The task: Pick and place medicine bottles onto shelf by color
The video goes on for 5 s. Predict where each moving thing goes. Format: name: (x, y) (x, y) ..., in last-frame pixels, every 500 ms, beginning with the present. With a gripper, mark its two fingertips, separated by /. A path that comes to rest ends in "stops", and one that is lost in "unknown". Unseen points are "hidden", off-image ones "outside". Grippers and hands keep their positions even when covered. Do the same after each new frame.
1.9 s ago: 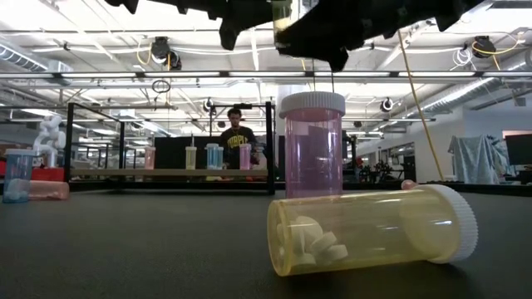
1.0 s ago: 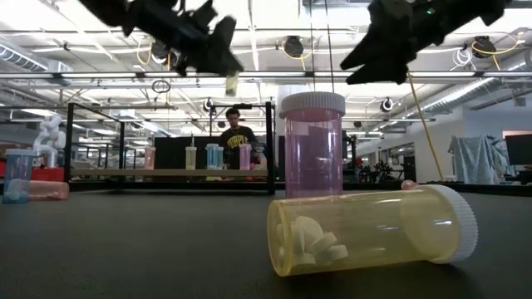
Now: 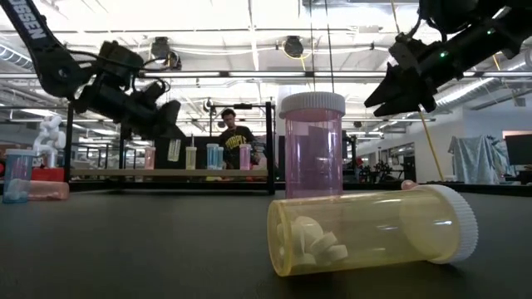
yellow medicine bottle: (175, 148) (180, 152) (185, 156) stops
left gripper: (175, 140)/(186, 138) (176, 144)/(189, 142) (178, 149)/(191, 146) (173, 156)/(192, 146) (167, 164)/(193, 145) (166, 166)/(193, 145) (168, 160)/(193, 146) (170, 149)/(194, 148) (163, 153)/(194, 149) (163, 154)/(194, 149) (185, 102)/(201, 91)

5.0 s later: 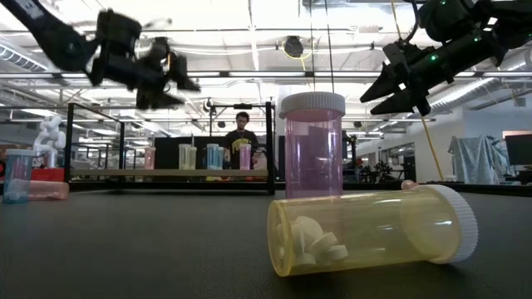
left gripper: (185, 102)/(201, 91) (199, 60)/(214, 47) (213, 56)/(226, 40) (172, 75)/(180, 69) outside outside outside outside (81, 66)/(87, 66) (74, 75)/(81, 75) (63, 98)/(70, 99)
right gripper: (370, 113)/(360, 100) (352, 96)/(347, 75) (348, 67)/(350, 42) (349, 68)/(351, 48) (282, 13)/(293, 0) (307, 25)/(319, 0) (413, 50)/(452, 93) (435, 64)/(429, 133) (312, 75)/(312, 101) (213, 73)/(209, 68) (155, 100)/(141, 89)

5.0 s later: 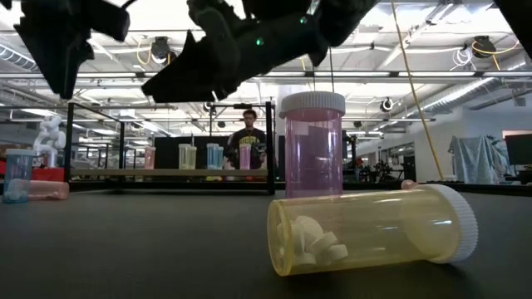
orange medicine bottle: (411, 188) (411, 188) (411, 188) (411, 188) (411, 188) (411, 188) (413, 188) (412, 188) (375, 160) (339, 128) (321, 160)
left gripper: (63, 98)/(70, 99) (28, 120)/(37, 120) (37, 121)/(46, 123) (96, 121)/(104, 123) (123, 105)/(129, 105) (163, 49)/(171, 46) (166, 55)/(174, 53) (168, 59)/(177, 55) (193, 48)/(200, 39) (218, 30)/(224, 18) (222, 25)/(228, 11)
right gripper: (155, 100)/(141, 89) (101, 131)/(94, 126) (100, 180)/(91, 176) (233, 109)/(250, 114) (349, 101)/(370, 109) (406, 144)/(434, 149) (404, 173)/(431, 176) (406, 191)/(426, 192) (376, 151)/(388, 156) (340, 114)/(348, 121) (323, 150)/(331, 157)

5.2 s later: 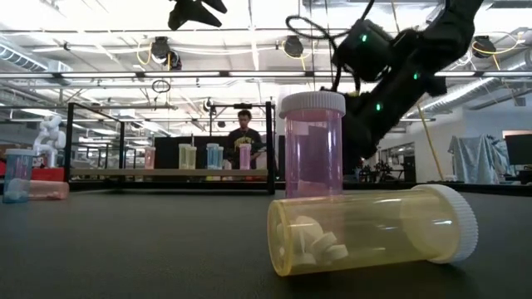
orange medicine bottle: (315, 187) (314, 189) (281, 23) hidden hidden hidden hidden hidden (199, 70) (169, 123) (152, 143)
left gripper: (221, 26)/(227, 12) (219, 29)/(224, 16) outside outside outside outside outside outside (194, 61)/(208, 62) (163, 117)/(178, 118) (146, 135)/(161, 135)
right gripper: (318, 179)/(327, 185) (316, 184)/(325, 190) (293, 43)/(280, 26) (293, 25)/(283, 15) (293, 7)/(286, 4) (293, 0)/(287, 0) (290, 0)/(284, 0) (289, 18)/(283, 11) (293, 48)/(284, 30) (291, 55)/(283, 37) (291, 59)/(284, 42)

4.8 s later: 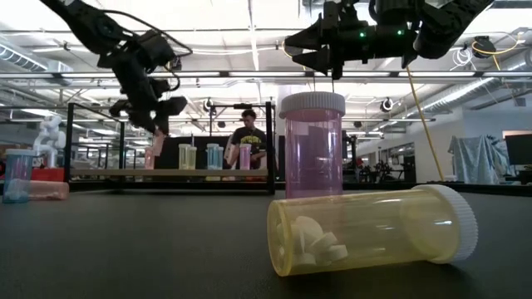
orange medicine bottle: (159, 142) (143, 144) (140, 148) (137, 153) stops
black-framed wooden shelf: (170, 151) (164, 151) stops
left gripper: (153, 134)/(168, 135) (136, 136)/(151, 136) (133, 141)/(149, 141) (130, 145)/(146, 146) (129, 146)/(145, 147) (131, 131)/(151, 131) (145, 100)/(165, 99) (170, 50)/(187, 49) (175, 51)/(191, 47) stops
right gripper: (291, 58)/(283, 42) (291, 60)/(284, 42) (292, 57)/(285, 40) (292, 55)/(287, 37) (293, 53)/(288, 35) (295, 53)/(290, 33) (291, 80)/(286, 62) (281, 138)/(275, 125) (239, 154)/(234, 144) (247, 162)/(242, 150) (249, 162)/(244, 150)

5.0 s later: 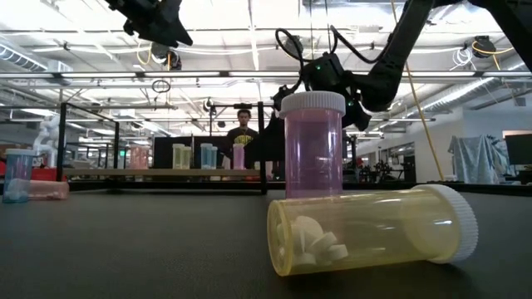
purple medicine bottle: (313, 169) (313, 169) (313, 169) (313, 169) (313, 169) (313, 169) (258, 172) (236, 174) (236, 174) (236, 174) (225, 140)
yellow medicine bottle: (372, 230) (372, 230) (372, 230) (372, 230) (372, 230) (372, 230) (402, 238) (406, 238) (408, 241) (419, 249) (458, 266)
left gripper: (177, 47)/(193, 44) (160, 70)/(176, 61) (143, 92)/(159, 78) (130, 110)/(145, 91) outside outside outside outside outside outside outside
right gripper: (249, 162)/(244, 150) (282, 150)/(279, 132) (315, 138)/(313, 113) (342, 131)/(342, 104) (345, 142)/(349, 132) (343, 208)/(374, 214) (273, 190)/(296, 193) (232, 159)/(255, 162) (210, 155)/(212, 162) (187, 176)/(149, 184) (196, 170)/(173, 181)

